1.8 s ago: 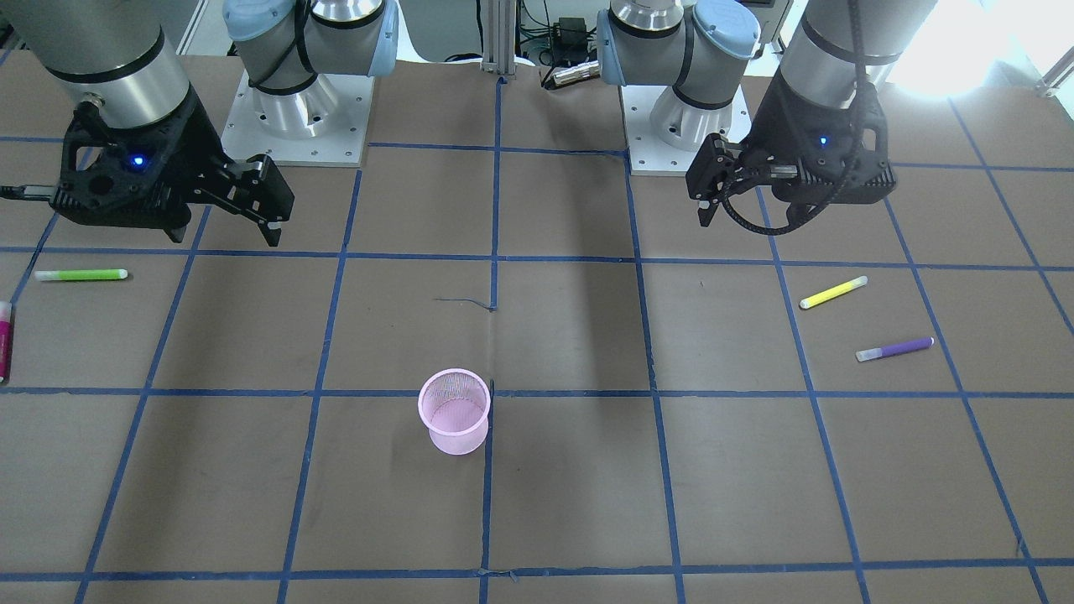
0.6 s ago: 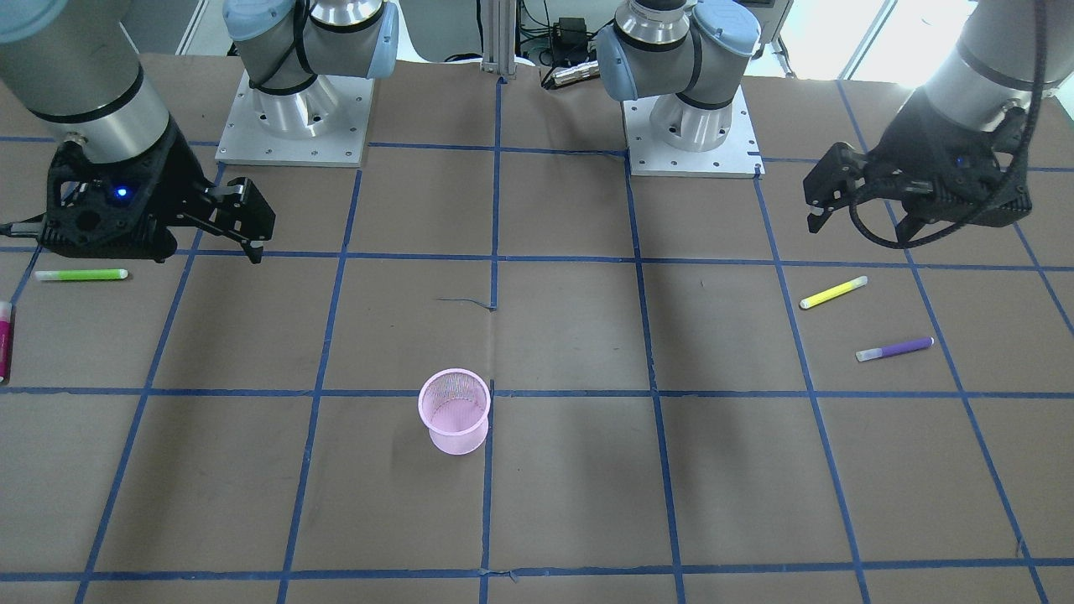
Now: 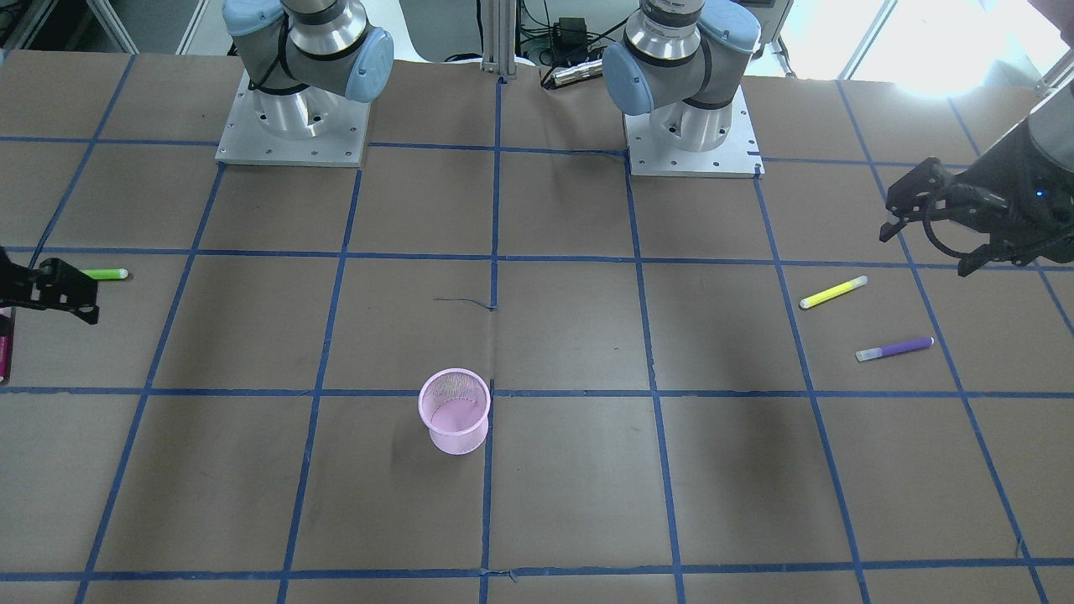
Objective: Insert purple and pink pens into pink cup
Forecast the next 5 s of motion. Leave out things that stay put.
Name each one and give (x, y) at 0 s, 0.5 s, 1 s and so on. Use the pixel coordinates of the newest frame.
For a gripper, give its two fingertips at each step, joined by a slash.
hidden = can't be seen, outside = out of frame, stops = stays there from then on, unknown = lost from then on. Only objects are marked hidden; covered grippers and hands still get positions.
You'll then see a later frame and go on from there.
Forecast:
purple pen: (894, 349) (894, 349) (894, 349) (894, 349) (894, 349) (894, 349) (894, 347) (899, 342) (910, 331) (884, 317) (812, 298)
pink pen: (3, 342) (3, 342) (3, 342) hidden hidden hidden hidden (193, 356) (359, 380) (457, 394) (469, 398)
robot's left gripper: (956, 269)/(883, 239) (973, 323)/(916, 276) (951, 350)/(916, 295) (932, 356)/(908, 306) (923, 360)/(903, 313) (917, 362)/(899, 318) (904, 348)/(900, 338) (925, 345)/(922, 340) (937, 328)/(934, 323) (910, 298)/(906, 294) (827, 269)/(822, 266)
robot's right gripper: (96, 315)/(13, 325) (16, 338)/outside (22, 350)/outside (26, 356)/outside (17, 364)/outside outside (30, 371)/(13, 378) (234, 357)/(218, 367) (400, 391)/(385, 400) (496, 400)/(483, 409) (493, 398)/(482, 407)

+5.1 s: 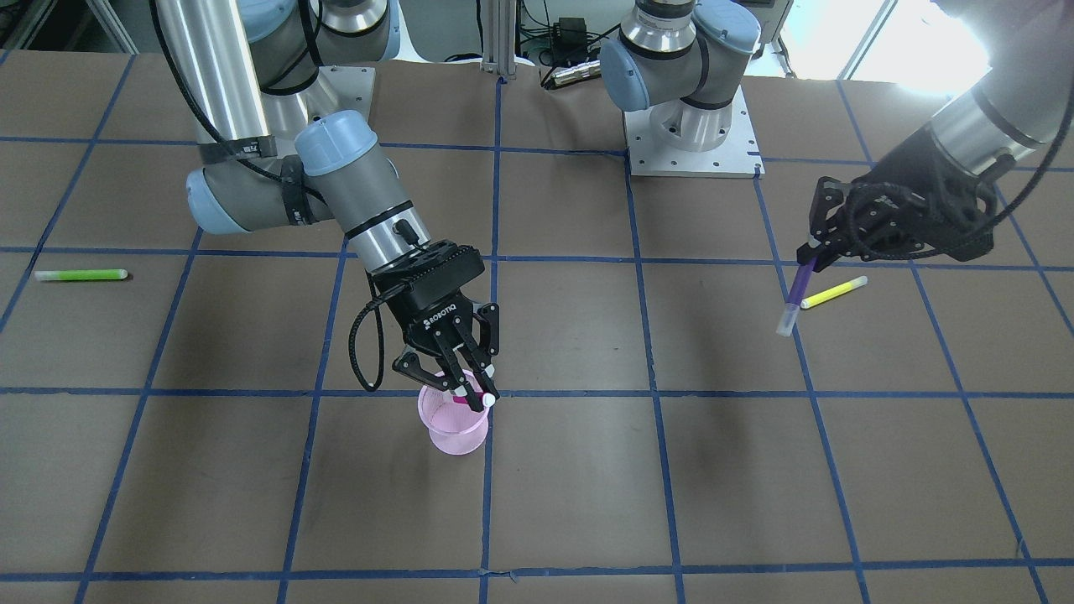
purple pen: (797, 294) (704, 299) (612, 304) (525, 319) (481, 334) (455, 349) (436, 364) (445, 381) (453, 398) stops
pink pen: (472, 399) (467, 407) (462, 415) stops
robot's left gripper: (808, 265)/(802, 263) (717, 257)/(711, 256) (609, 264)/(604, 265) (515, 293)/(511, 296) (456, 331)/(453, 335) (422, 341)/(419, 346) (429, 350)/(425, 359) (449, 330)/(425, 383) (490, 336)/(458, 385) (598, 299)/(542, 326) (717, 245)/(639, 244)
robot's right gripper: (491, 399)/(479, 408) (485, 400)/(438, 430) (397, 405)/(321, 440) (290, 351)/(206, 369) (265, 302)/(176, 310) (252, 303)/(163, 306) (256, 306)/(168, 308) (255, 302)/(168, 301) (253, 302)/(165, 300) (250, 287)/(159, 284) (248, 284)/(156, 282)

